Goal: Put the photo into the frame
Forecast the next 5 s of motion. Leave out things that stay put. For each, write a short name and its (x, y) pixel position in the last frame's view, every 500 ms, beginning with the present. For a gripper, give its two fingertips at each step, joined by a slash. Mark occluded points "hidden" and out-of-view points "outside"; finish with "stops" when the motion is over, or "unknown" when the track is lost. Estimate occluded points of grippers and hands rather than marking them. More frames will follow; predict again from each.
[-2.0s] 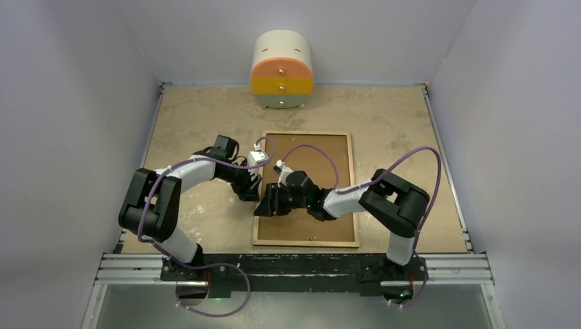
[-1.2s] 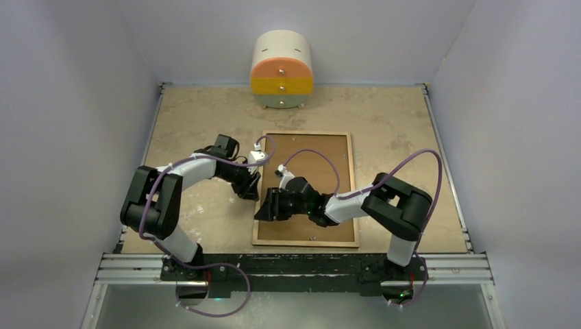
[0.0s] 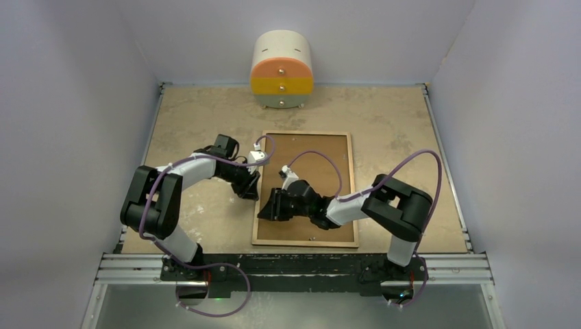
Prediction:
picture frame: (306, 188) (306, 188) (306, 188) (306, 188) (306, 188) (306, 188) (306, 188) (306, 188) (304, 187) (292, 184) (284, 180)
robot's left gripper: (256, 193)/(259, 198) (256, 193)/(259, 198) (255, 192)/(258, 197) (254, 167)/(257, 170) (258, 170)/(260, 172) (256, 171)/(259, 173) (255, 173)/(258, 175) (248, 178)/(253, 186) (252, 192)/(255, 203) (248, 206)/(251, 220) (260, 225)/(262, 239)
robot's right gripper: (258, 215)/(264, 215) (254, 213)/(260, 213) (253, 213)/(261, 213) (268, 174)/(279, 174) (261, 168)/(270, 169) (257, 162)/(265, 163) (256, 161)/(266, 163) (324, 129)/(341, 139) (330, 140)/(346, 153) (286, 125)/(305, 131) (252, 130)/(270, 132)

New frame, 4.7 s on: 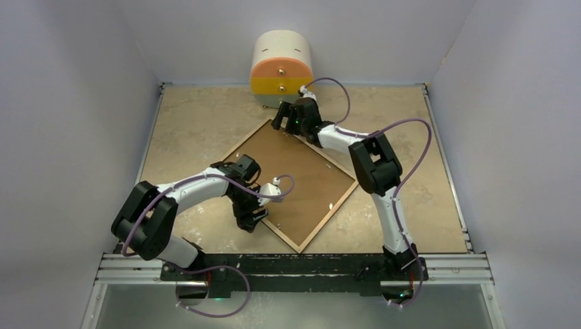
picture frame: (286, 184) (281, 176) (280, 173) (280, 173) (280, 173) (286, 179) (300, 194) stops
robot's left gripper: (250, 216)/(254, 230) (270, 222)/(270, 241) (250, 168)/(253, 194) (197, 148)/(207, 156) (217, 144)/(225, 150) (229, 155)/(232, 158) (237, 180)/(240, 183) stops
robot's right gripper: (271, 126)/(290, 130) (244, 137)/(261, 138) (249, 156)/(268, 156) (284, 151)/(304, 154) (302, 166)/(322, 171) (298, 168)/(317, 172) (274, 186)/(292, 188) (245, 201)/(261, 200) (236, 202)/(250, 202) (229, 207)/(243, 206) (227, 205)/(241, 205)

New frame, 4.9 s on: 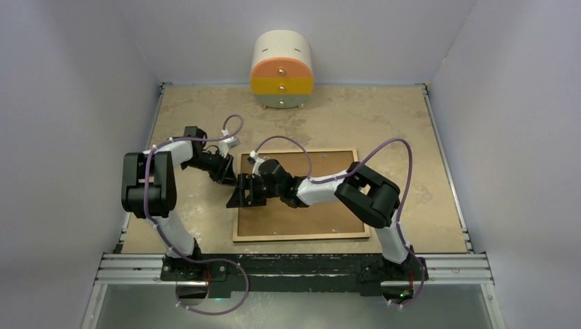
picture frame: (300, 195) (300, 195) (300, 195) (302, 195) (303, 194) (295, 189) (290, 186) (290, 186) (290, 189) (292, 193) (294, 196)
robot's left gripper: (236, 181)/(239, 184) (236, 181)/(239, 184) (228, 173)/(234, 182) (229, 188)/(234, 200) (234, 191)/(238, 205) (230, 208)/(234, 223) (225, 164)/(231, 184) (208, 142)/(220, 154) (216, 156)/(226, 168) (227, 185)/(233, 199) (235, 193)/(239, 206)
robot's right gripper: (228, 206)/(241, 205) (227, 205)/(241, 204) (274, 163)/(291, 168) (345, 152)/(364, 166) (338, 152)/(357, 163) (306, 132)/(327, 137) (314, 138)/(338, 144) (325, 189)/(345, 197) (322, 203)/(342, 212) (325, 187)/(345, 196) (326, 169)/(345, 180)

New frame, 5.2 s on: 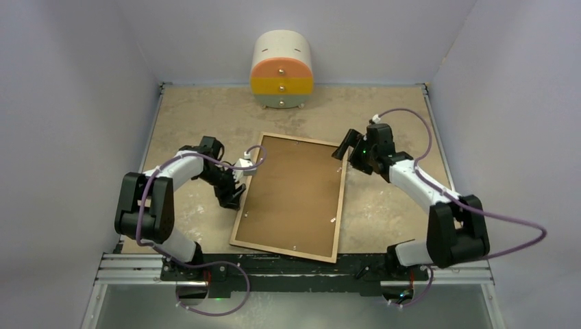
robot's left gripper: (236, 195)/(240, 208) (241, 195)/(244, 202) (242, 196)/(244, 202) (242, 196)/(244, 202) (242, 196)/(244, 202) (241, 196)/(243, 201) (241, 196)/(243, 201) (242, 196)/(243, 201) (242, 196)/(244, 202) (243, 197)/(244, 202) (236, 171)/(240, 180)
robot's right gripper: (333, 155)/(352, 165) (269, 192)/(287, 193) (239, 213)/(256, 211) (234, 214)/(250, 213) (231, 213)/(247, 213) (229, 212)/(244, 212) (232, 219)/(248, 218) (229, 218)/(243, 216) (229, 215)/(244, 212) (227, 214)/(242, 211) (243, 209)/(260, 205)

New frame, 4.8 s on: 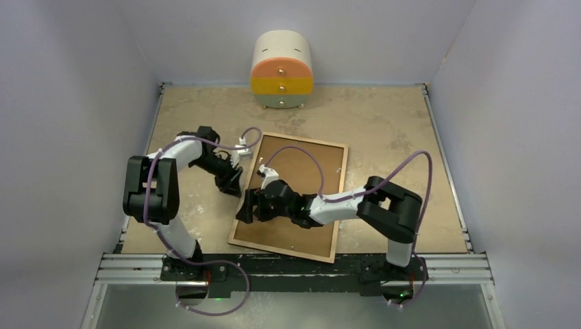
robot's left gripper: (240, 188)/(242, 195) (243, 167)/(248, 174) (249, 171)/(252, 173) (250, 171)/(252, 174) (250, 171)/(252, 174) (250, 171)/(252, 174) (250, 172)/(252, 174) (250, 172)/(251, 175) (250, 172)/(251, 175) (249, 174)/(251, 177) (232, 184)/(234, 188)
robot's right gripper: (237, 215)/(253, 211) (267, 173)/(284, 175) (253, 159)/(267, 161) (249, 157)/(261, 160) (247, 156)/(258, 159) (271, 147)/(285, 151) (284, 144)/(298, 148) (285, 139)/(298, 143) (284, 137)/(298, 141) (284, 138)/(298, 141) (309, 141)/(331, 147)

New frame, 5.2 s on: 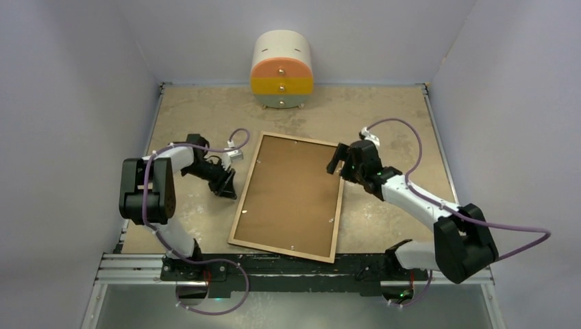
picture frame: (292, 197) (296, 194) (300, 187) (300, 187) (300, 187) (291, 185) (265, 175) (251, 161) (283, 153) (299, 158) (297, 175)
robot's left gripper: (234, 192)/(237, 197) (241, 194)/(243, 200) (244, 190)/(247, 197) (186, 161)/(198, 168) (171, 168)/(189, 174) (175, 172)/(193, 179) (168, 153)/(187, 160) (183, 149)/(198, 155) (243, 113)/(256, 128) (252, 124)/(265, 138) (220, 156)/(233, 168)
robot's right gripper: (328, 167)/(351, 174) (323, 165)/(342, 175) (324, 146)/(345, 154) (246, 177)/(268, 171) (241, 193)/(257, 186) (248, 187)/(249, 187) (217, 161)/(218, 161) (235, 133)/(235, 133) (280, 117)/(283, 121) (306, 125)/(318, 135) (327, 174)/(333, 176)

